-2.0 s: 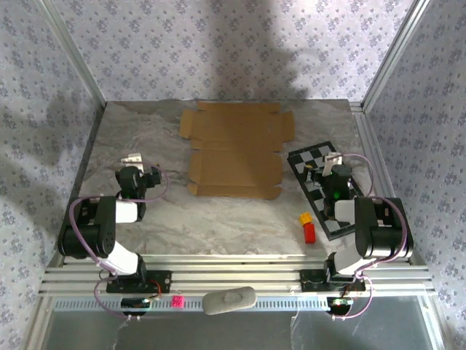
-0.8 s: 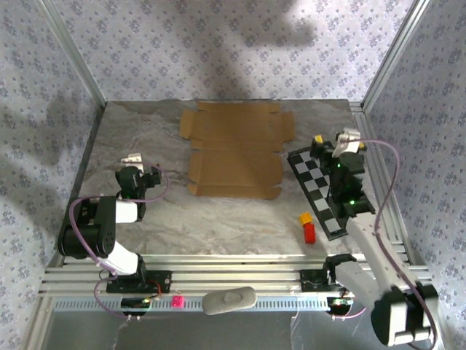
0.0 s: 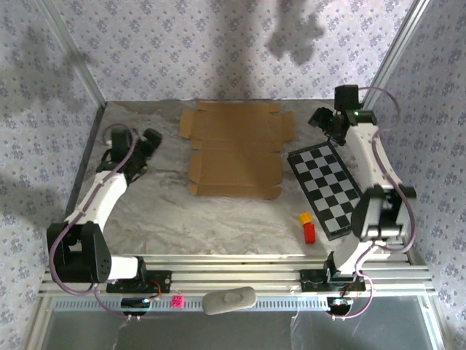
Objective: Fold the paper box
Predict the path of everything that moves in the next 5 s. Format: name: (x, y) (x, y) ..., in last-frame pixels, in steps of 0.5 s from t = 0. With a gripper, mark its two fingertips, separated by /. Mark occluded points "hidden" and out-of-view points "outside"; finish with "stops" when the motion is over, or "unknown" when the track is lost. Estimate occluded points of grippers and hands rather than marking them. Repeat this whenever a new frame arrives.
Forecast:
brown cardboard box: (236, 149) (236, 149) (224, 149) (222, 152) (222, 152) (222, 152) (212, 143) (201, 134) (198, 136) (196, 140) (193, 148)
robot's left gripper: (145, 159)/(157, 138) (196, 181)/(212, 164) (188, 181)/(203, 163) (177, 127)/(187, 105) (181, 137)/(193, 116) (179, 144)/(190, 124) (167, 132)/(177, 110) (156, 93)/(164, 65) (154, 97)/(161, 70) (154, 120)/(158, 102) (154, 113)/(154, 113)
robot's right gripper: (315, 122)/(333, 135) (292, 126)/(302, 133) (279, 127)/(279, 127) (252, 92)/(252, 92) (280, 127)/(292, 132) (270, 126)/(277, 130) (253, 111)/(254, 111) (234, 86)/(235, 86) (228, 97)/(228, 96) (228, 100)/(228, 100) (231, 105)/(245, 97)

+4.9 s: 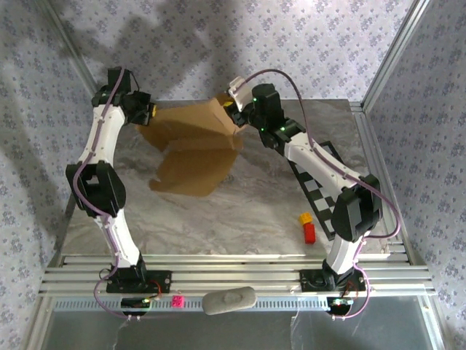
brown cardboard box: (194, 144) (185, 160) (192, 161) (201, 162) (212, 163) (231, 167) (235, 166) (238, 165) (234, 167) (231, 170) (225, 169)
robot's left gripper: (154, 112)/(154, 112) (169, 109)/(169, 109) (177, 115)/(177, 115) (176, 115)/(176, 115) (178, 119)/(179, 116) (156, 101)/(156, 84) (179, 126)/(185, 111) (180, 133)/(187, 116) (192, 129)/(196, 118) (192, 129)/(192, 129) (189, 126)/(189, 126)
robot's right gripper: (228, 103)/(234, 98) (249, 101)/(264, 113) (220, 128)/(223, 149) (219, 128)/(220, 142) (223, 126)/(223, 126) (252, 117)/(252, 117) (249, 113)/(249, 113) (249, 112)/(249, 112) (251, 110)/(251, 110) (253, 113)/(257, 125) (231, 117)/(232, 130)

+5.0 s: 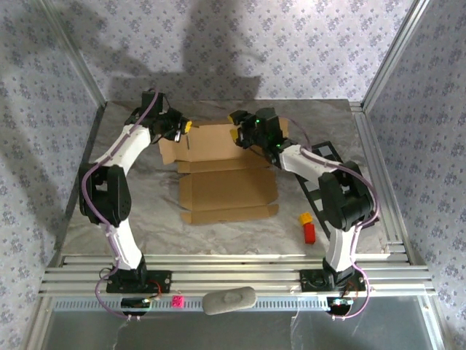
brown cardboard box: (225, 169) (227, 164) (234, 148) (234, 140) (234, 133) (234, 131) (237, 131) (237, 135) (235, 139) (237, 140) (240, 140)
robot's left gripper: (189, 126)/(189, 126) (187, 124)/(187, 124) (151, 129)/(159, 116) (174, 158)/(187, 153) (174, 145)/(188, 143) (178, 122)/(192, 121) (197, 122)/(203, 122) (202, 128)/(208, 130) (199, 130)/(213, 135) (150, 118)/(169, 120) (168, 112)/(184, 116)
robot's right gripper: (230, 117)/(232, 130) (223, 114)/(224, 118) (241, 101)/(241, 101) (242, 92)/(242, 92) (246, 84)/(245, 85) (249, 84)/(249, 84) (252, 82)/(252, 82) (252, 82)/(252, 82) (247, 92)/(247, 93) (257, 91)/(257, 91) (254, 91)/(254, 91)

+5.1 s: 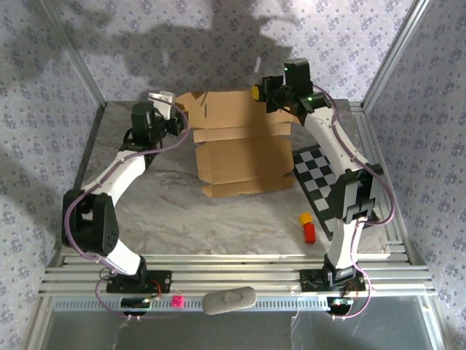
brown cardboard box: (240, 140) (237, 144) (237, 150) (226, 153) (227, 159) (232, 160) (237, 161) (240, 160) stops
robot's left gripper: (170, 108)/(185, 112) (182, 112)/(182, 112) (180, 118)/(180, 118) (121, 133)/(139, 124) (115, 149)/(130, 139) (136, 160)/(146, 153) (156, 160)/(162, 158) (175, 163)/(181, 162) (182, 165)/(190, 165) (188, 167)/(198, 168) (189, 162)/(200, 163)
robot's right gripper: (253, 91)/(253, 91) (245, 95)/(245, 95) (240, 100)/(240, 101) (228, 106)/(228, 107) (218, 117)/(218, 117) (223, 126)/(223, 127) (230, 129)/(230, 129) (229, 126)/(229, 127) stops

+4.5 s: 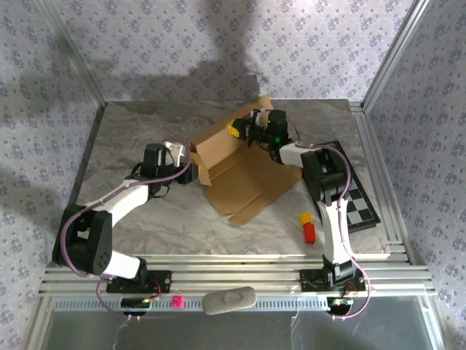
brown cardboard box: (242, 160) (243, 160) (243, 160) (243, 160) (244, 158) (244, 156) (245, 155) (243, 154) (237, 156) (226, 160) (219, 155)
robot's left gripper: (188, 168)/(198, 169) (189, 162)/(200, 163) (190, 160)/(202, 162) (193, 159)/(205, 160) (193, 155)/(205, 156) (193, 153)/(197, 153) (191, 154)/(200, 154) (193, 148)/(194, 148) (187, 146)/(189, 146) (186, 146)/(187, 146) (166, 143)/(167, 143)
robot's right gripper: (227, 126)/(227, 126) (227, 124)/(227, 124) (227, 124)/(227, 125) (226, 124)/(226, 124) (226, 124)/(226, 124) (227, 122)/(227, 123) (226, 122)/(226, 122) (228, 119)/(228, 119) (226, 121)/(226, 121) (226, 117)/(227, 128) (268, 88)/(274, 98)

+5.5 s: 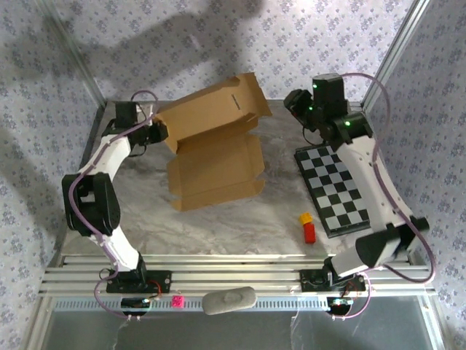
brown cardboard box: (214, 141) (216, 140) (226, 150) (225, 152) (223, 151) (226, 148) (231, 144) (230, 147) (229, 146) (229, 134) (231, 135)
robot's left gripper: (167, 132)/(168, 132) (174, 126)/(175, 126) (180, 126)/(181, 126) (181, 122)/(182, 122) (180, 119)/(182, 120) (182, 121)/(184, 121) (183, 121)/(184, 121) (182, 121)/(183, 121) (180, 121)/(181, 121) (177, 112)/(179, 112) (179, 118)/(180, 118)
robot's right gripper: (289, 101)/(298, 109) (311, 105)/(320, 114) (296, 86)/(303, 96) (275, 94)/(282, 104) (266, 107)/(274, 116) (261, 104)/(266, 110) (261, 92)/(262, 92) (260, 80)/(264, 92) (258, 84)/(260, 91) (261, 86)/(270, 97) (244, 84)/(256, 91)

